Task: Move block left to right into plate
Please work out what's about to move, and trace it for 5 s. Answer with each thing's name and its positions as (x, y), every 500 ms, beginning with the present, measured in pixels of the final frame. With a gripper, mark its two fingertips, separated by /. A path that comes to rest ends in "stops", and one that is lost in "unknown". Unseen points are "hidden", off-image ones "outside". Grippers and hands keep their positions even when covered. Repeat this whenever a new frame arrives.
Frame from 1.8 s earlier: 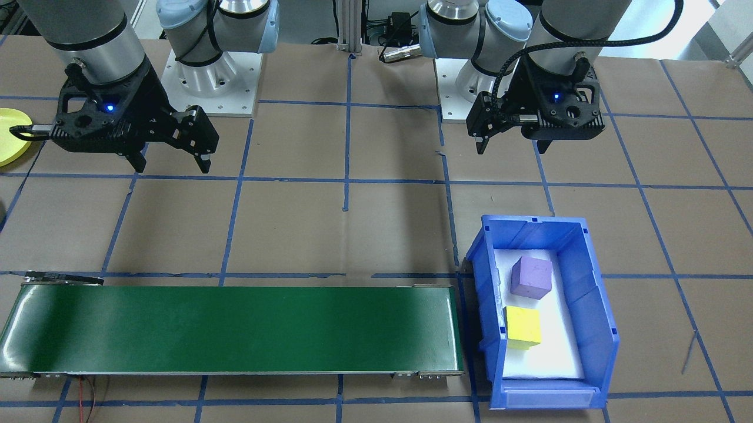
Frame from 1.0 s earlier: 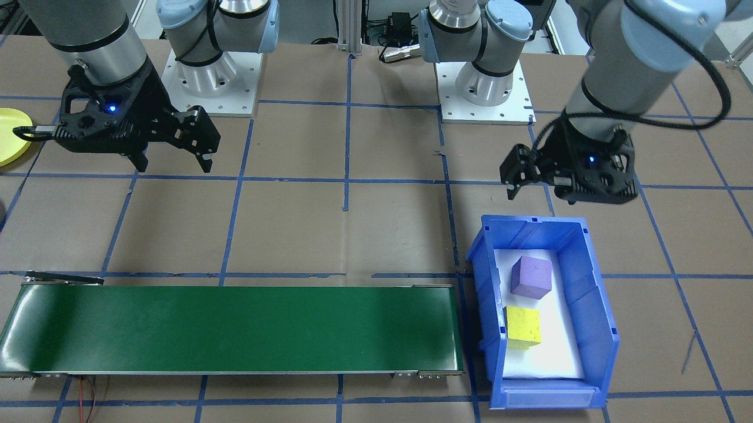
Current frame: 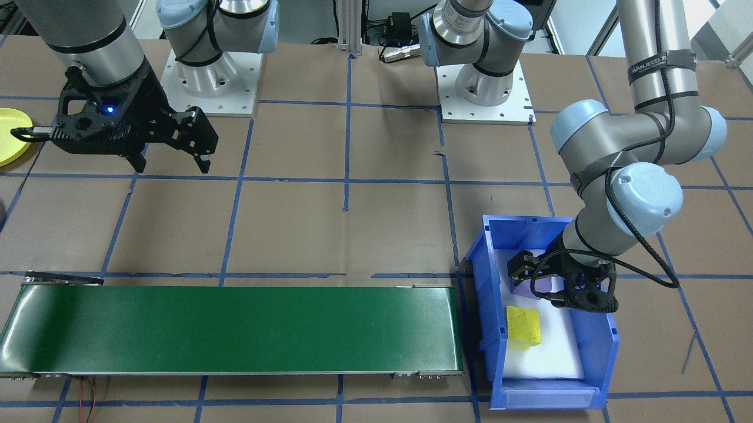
purple cube: (531, 277) (531, 277) (532, 277) (544, 278) (508, 292) (469, 306) (431, 320) (419, 326) (406, 327) (388, 325) (368, 325)
robot's left gripper: (564, 287)/(517, 282) (555, 286)/(514, 282) (536, 285)/(522, 284) (549, 283)/(537, 282) (547, 266)/(533, 265) (472, 286)/(455, 282) (441, 318)/(418, 313) (453, 321)/(403, 312) (459, 316)/(407, 307) (533, 326)/(476, 321) (594, 335)/(539, 329)

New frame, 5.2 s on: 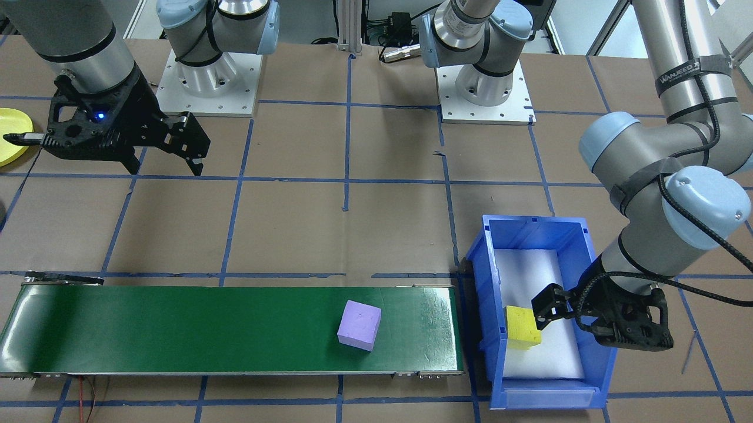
purple cube: (359, 325) (340, 325) (321, 325) (302, 325) (284, 325) (264, 325) (245, 325) (226, 325) (206, 325) (187, 325) (167, 325)
robot's left gripper: (593, 332)/(541, 326) (588, 328)/(538, 322) (594, 328)/(543, 322) (595, 327)/(544, 321) (595, 326)/(544, 320) (595, 326)/(544, 320) (595, 326)/(544, 320) (595, 326)/(544, 320) (588, 325)/(538, 319) (566, 323)/(521, 317) (551, 323)/(511, 317)
robot's right gripper: (197, 171)/(139, 169) (197, 171)/(139, 169) (197, 171)/(139, 169) (197, 171)/(138, 169) (197, 170)/(139, 168) (197, 170)/(139, 169) (196, 171)/(137, 169) (203, 179)/(145, 178) (198, 208)/(141, 206) (187, 248)/(133, 236) (171, 303)/(115, 290)

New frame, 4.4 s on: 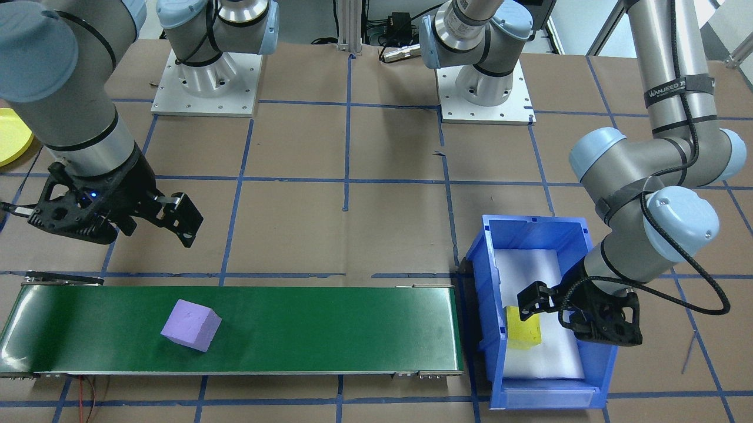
purple cube: (191, 325) (171, 325) (151, 325) (131, 325) (114, 325) (103, 325) (60, 309) (27, 296) hidden hidden hidden
yellow cube: (522, 327) (522, 327) (522, 327) (522, 327) (522, 327) (522, 327) (528, 331) (541, 328) (540, 316) (473, 308) (436, 310)
robot's left gripper: (571, 323)/(525, 317) (554, 323)/(511, 316) (546, 324)/(509, 319) (543, 324)/(506, 319) (550, 329)/(512, 324) (536, 325)/(506, 322) (522, 326)/(512, 324) (548, 328)/(537, 327) (566, 303)/(554, 302) (487, 290)/(473, 287) (446, 317)/(409, 308)
robot's right gripper: (189, 241)/(135, 230) (175, 296)/(119, 283) (125, 317)/(73, 302) (97, 326)/(55, 314) (118, 334)/(83, 323) (122, 334)/(102, 328) (96, 325)/(85, 322) outside outside outside outside

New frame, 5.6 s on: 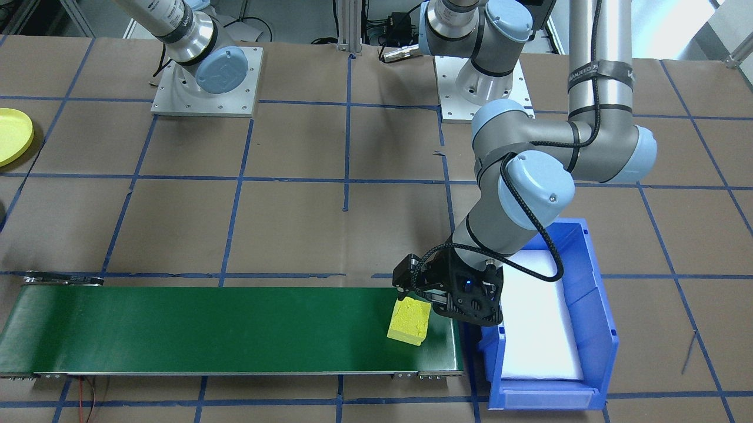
yellow cube: (409, 321) (391, 321) (372, 321) (354, 321) (333, 321) (315, 321) (296, 321) (277, 321) (258, 321) (240, 321) (221, 321)
robot's left gripper: (452, 308)/(403, 297) (509, 255)/(454, 248) (561, 174)/(504, 171) (573, 152)/(515, 151) (578, 150)/(519, 148) (579, 149)/(520, 146) stops
robot's right gripper: outside outside outside (0, 169)/outside (69, 162)/outside (160, 145)/(88, 150) (217, 138)/(150, 141) (224, 144)/(160, 146) (230, 148)/(168, 149) (215, 141)/(153, 139) (208, 135)/(147, 132)

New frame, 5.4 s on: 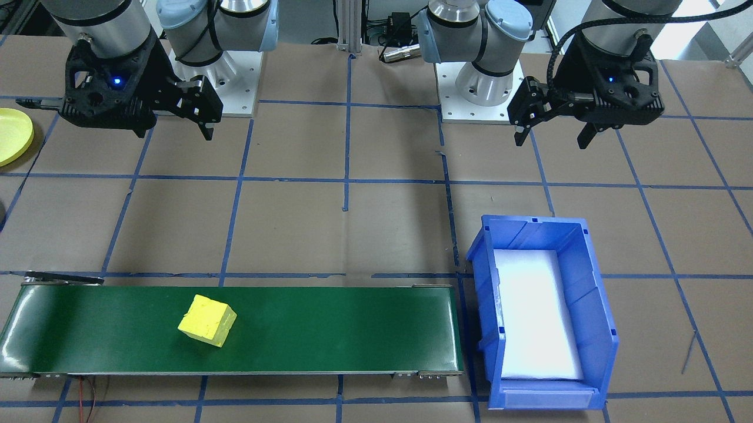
yellow cube: (207, 321) (189, 321) (170, 321) (152, 320) (134, 320) (117, 320) hidden hidden hidden hidden hidden
robot's right gripper: (207, 135)/(146, 132) (209, 144)/(148, 142) (169, 229)/(112, 223) (129, 307)/(78, 296) (135, 326)/(91, 314) (133, 336)/(105, 327) (91, 327)/(82, 324) outside outside outside outside

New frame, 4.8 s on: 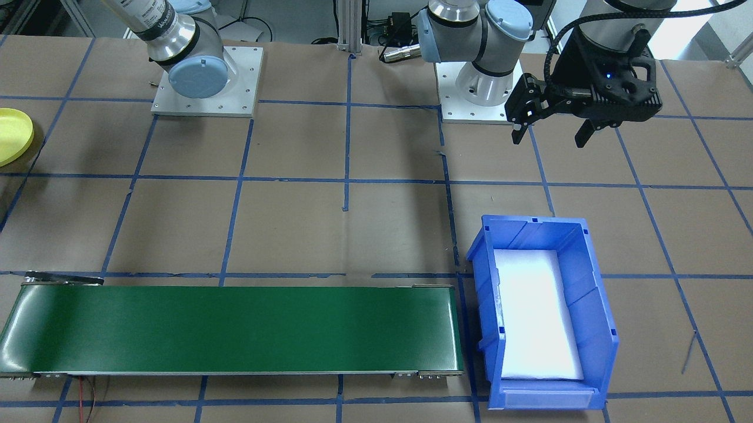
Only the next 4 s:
robot's right gripper: outside outside outside (26, 168)/outside (151, 159)/(95, 158) (200, 146)/(144, 146) (201, 155)/(144, 152) (196, 170)/(136, 166) (194, 165)/(133, 161)

